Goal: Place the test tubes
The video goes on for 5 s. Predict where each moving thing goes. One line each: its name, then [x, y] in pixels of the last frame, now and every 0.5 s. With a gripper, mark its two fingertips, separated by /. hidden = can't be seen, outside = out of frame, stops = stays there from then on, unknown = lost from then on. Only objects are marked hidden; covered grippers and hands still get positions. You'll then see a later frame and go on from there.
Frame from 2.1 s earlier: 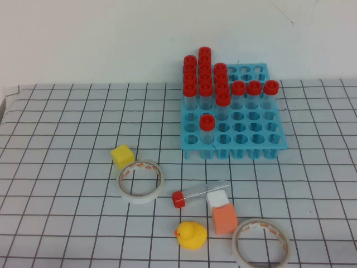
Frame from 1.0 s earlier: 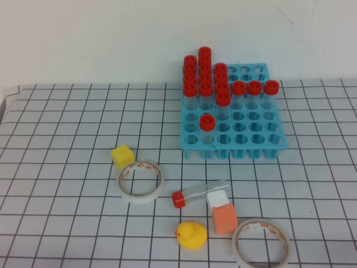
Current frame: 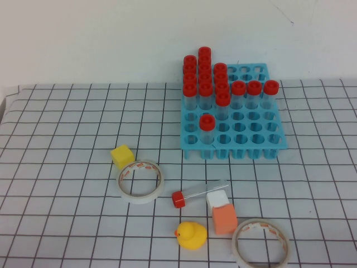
clear test tube with red cap: [200, 194] [200, 194] [200, 194] [200, 194] [200, 194] [200, 194] [200, 194] [195, 180] [187, 167] [183, 165] [184, 170]
left gripper: outside [32, 247]/[26, 238] [80, 204]/[69, 192] [151, 228]/[156, 199] [169, 226]/[170, 195] [182, 221]/[180, 190] [195, 217]/[189, 185] [182, 204]/[184, 176] [168, 183]/[175, 161] [166, 174]/[176, 158] [169, 178]/[181, 164]

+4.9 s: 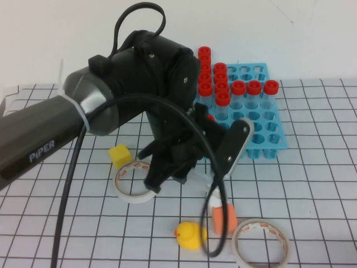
clear test tube with red cap: [185, 167] [173, 188] [161, 209] [148, 230] [149, 234] [148, 232] [148, 232] [148, 232] [148, 232] [148, 232] [152, 235]
left gripper: [170, 176]/[182, 162] [162, 190]/[174, 181] [154, 203]/[166, 200] [146, 217]/[158, 218] [142, 221]/[160, 223] [140, 218]/[169, 214] [155, 231]/[191, 209] [149, 241]/[182, 228] [142, 252]/[174, 248] [140, 252]/[171, 256] [141, 246]/[164, 255]

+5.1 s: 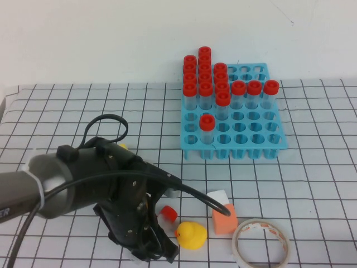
clear test tube with red cap: [153, 236] [150, 205] [140, 159] [167, 136] [222, 137] [225, 139] [226, 138] [234, 127] [276, 94] [333, 120] [336, 125]
left gripper: [142, 246]/[162, 256] [134, 211]/[147, 222] [130, 174]/[152, 181] [159, 150]/[184, 158] [215, 150]/[240, 162] [218, 152]/[243, 165] [217, 152]/[246, 166] [214, 150]/[242, 166] [186, 154]/[208, 181] [84, 193]/[95, 199] [6, 235]/[21, 244]
right gripper: outside outside outside outside [301, 160]/[313, 132] [254, 131]/[264, 99] [201, 134]/[210, 105] [208, 121]/[215, 100] [248, 87]/[261, 64] [303, 108]/[322, 88] [306, 113]/[326, 93]

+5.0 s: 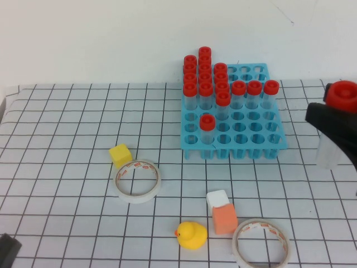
clear test tube with red cap: [336, 125] [319, 135] [311, 138] [315, 130] [283, 105] [262, 89] [246, 87] [239, 95] [238, 97] [238, 97] [239, 109]
left gripper: [6, 235]/[21, 244] [20, 245]/[35, 256] [28, 251]/[44, 263] outside outside outside outside outside outside outside outside
right gripper: [306, 113]/[326, 93] [291, 123]/[311, 106] [284, 127]/[304, 113] [290, 121]/[310, 108] [263, 91]/[280, 84] [246, 75]/[261, 71] [231, 74]/[247, 70] [224, 84]/[240, 79] [223, 85]/[239, 81] [223, 85]/[239, 81] [222, 86]/[242, 78]

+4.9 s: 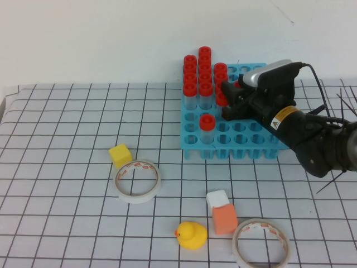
right gripper: [222, 86]/[242, 78] [244, 69]/[260, 61] [276, 45]/[287, 37] outside outside outside outside outside outside outside outside

